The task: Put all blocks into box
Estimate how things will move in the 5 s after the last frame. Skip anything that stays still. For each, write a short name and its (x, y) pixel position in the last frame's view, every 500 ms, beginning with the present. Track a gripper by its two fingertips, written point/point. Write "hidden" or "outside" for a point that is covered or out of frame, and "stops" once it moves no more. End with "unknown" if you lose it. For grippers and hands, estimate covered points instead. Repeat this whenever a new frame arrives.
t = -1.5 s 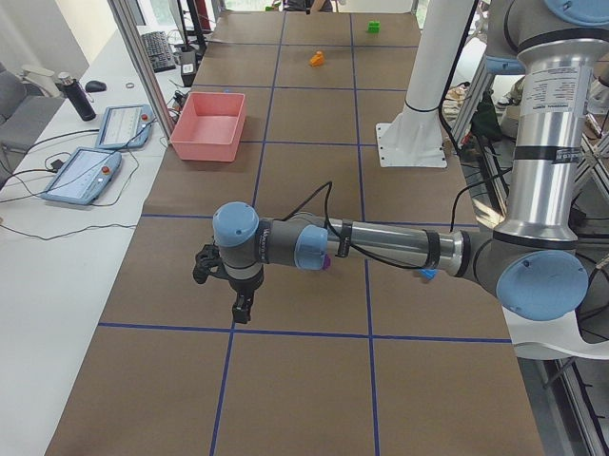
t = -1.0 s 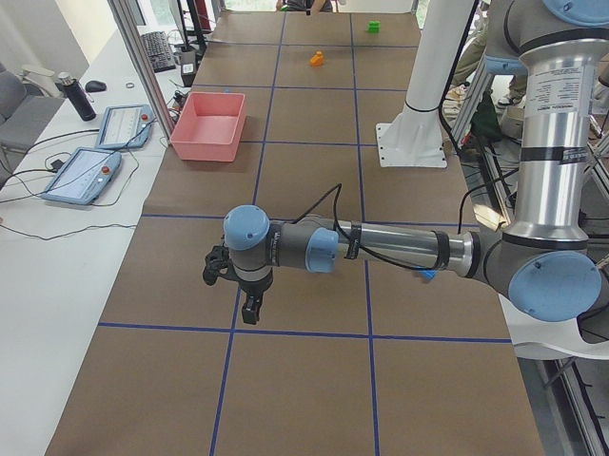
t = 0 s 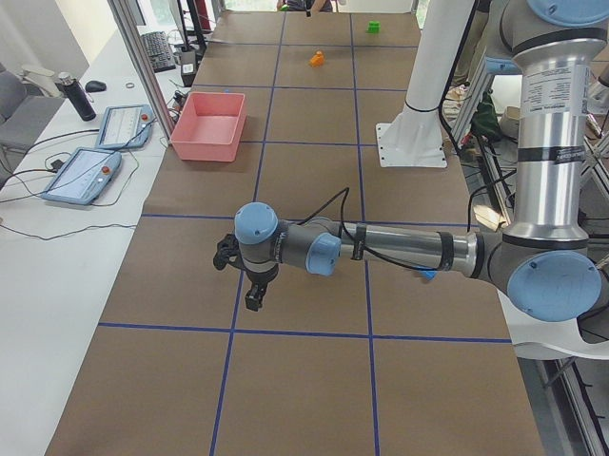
green block: (373, 27) (373, 27) (373, 27) (373, 27) (372, 27) (369, 28) (367, 28) (346, 25) (308, 26) (266, 37) (237, 54)
robot's left gripper: (259, 303)/(272, 274) (264, 283)/(276, 256) (264, 272)/(275, 245) (265, 268)/(276, 242) (267, 259)/(278, 234) (269, 255)/(279, 230) (290, 236)/(301, 213) (296, 235)/(312, 215) (299, 247)/(319, 232) (303, 258)/(322, 242) (311, 264)/(329, 248)
robot's right gripper: (312, 17)/(309, 11) (327, 20)/(324, 13) (355, 22)/(352, 15) (371, 24)/(369, 16) (376, 27)/(374, 20) (379, 29)/(377, 23) (374, 30)/(374, 27) (344, 26)/(345, 24) (299, 23)/(300, 21) (260, 34)/(262, 32) (233, 52)/(237, 50)

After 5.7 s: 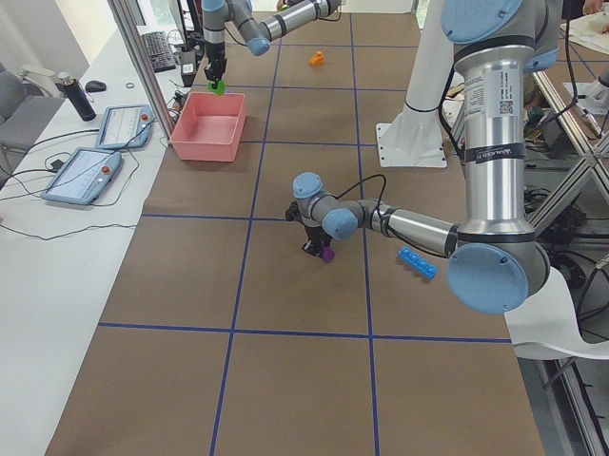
green block: (217, 87) hidden hidden hidden hidden (230, 122) stops
purple block: (323, 252) (289, 209) (256, 166) (223, 124) (216, 130) (210, 137) stops
orange block: (317, 59) (317, 59) (317, 59) (317, 59) (317, 59) (317, 59) (317, 59) (317, 59) (295, 64) (261, 71) (228, 78)
robot's left gripper: (320, 256)/(326, 249) (298, 212)/(303, 205) (259, 158)/(263, 151) (217, 127)/(219, 120) (203, 122)/(206, 113) (209, 111)/(214, 93) (219, 115)/(224, 98) (228, 131)/(233, 113) (273, 171)/(282, 153) (331, 216)/(343, 200) (364, 243)/(377, 227)
robot's right gripper: (217, 88)/(221, 85) (222, 109)/(228, 104) (224, 94)/(234, 88) (241, 62)/(249, 56) (277, 53)/(281, 47) (301, 51)/(302, 45) (318, 62)/(314, 56) (324, 62)/(320, 57) (317, 62)/(315, 60) (276, 59)/(275, 57) (231, 70)/(232, 67)

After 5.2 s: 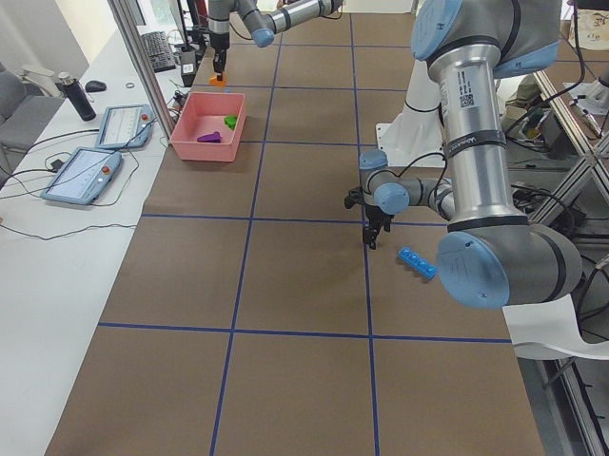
orange block: (217, 81) (215, 100) (214, 120) (213, 128) stops
long blue block: (417, 262) hidden hidden hidden (394, 231) (324, 185) (254, 140) (218, 116) hidden hidden hidden
robot's left gripper: (371, 248)/(385, 232) (394, 255)/(407, 239) (407, 261)/(419, 246) (410, 257)/(415, 251) (391, 232)/(395, 225) (310, 176)/(314, 169) (234, 124)/(237, 118) (200, 113)/(202, 107) (195, 117)/(198, 110) (189, 109)/(195, 93) (188, 125)/(199, 109)
robot's right gripper: (224, 80)/(225, 76) (220, 106)/(223, 103) (220, 113)/(224, 106) (218, 112)/(225, 102) (215, 92)/(221, 84) (227, 72)/(233, 65) (225, 79)/(232, 70) (222, 92)/(230, 83) (226, 101)/(233, 92) (227, 100)/(230, 95) (210, 82)/(213, 78)

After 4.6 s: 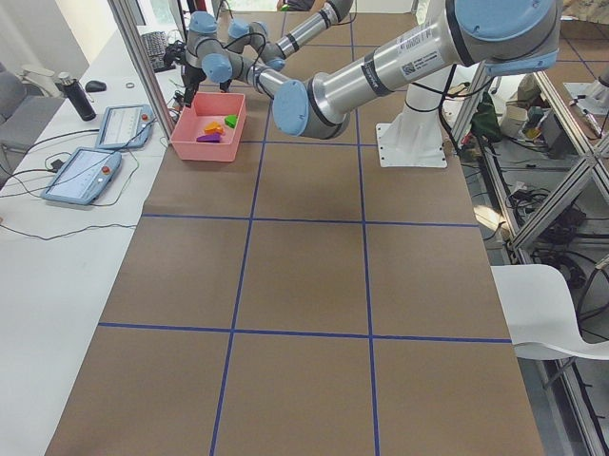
robot's left gripper: (188, 108)/(195, 92) (186, 139)/(199, 123) (179, 211)/(197, 190) (210, 266)/(225, 239) (229, 289)/(243, 261) (234, 288)/(248, 259) (252, 298)/(263, 268) (258, 302)/(269, 271) (263, 301)/(273, 271) (266, 310)/(277, 279) (267, 311)/(279, 280)
robot's right gripper: (226, 96)/(228, 93) (206, 80)/(210, 77) (211, 102)/(215, 98) (226, 106)/(233, 97) (255, 67)/(260, 58) (284, 24)/(285, 17) (303, 10)/(303, 3) stops

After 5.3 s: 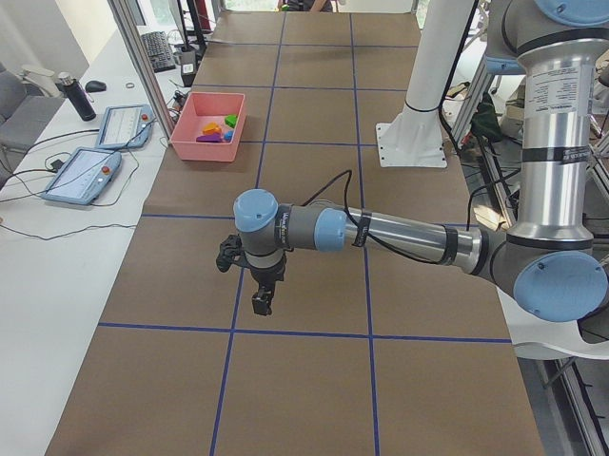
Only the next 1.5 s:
robot's left gripper: (268, 312)/(279, 282) (265, 311)/(277, 280) (261, 305)/(274, 275) (259, 301)/(273, 272)

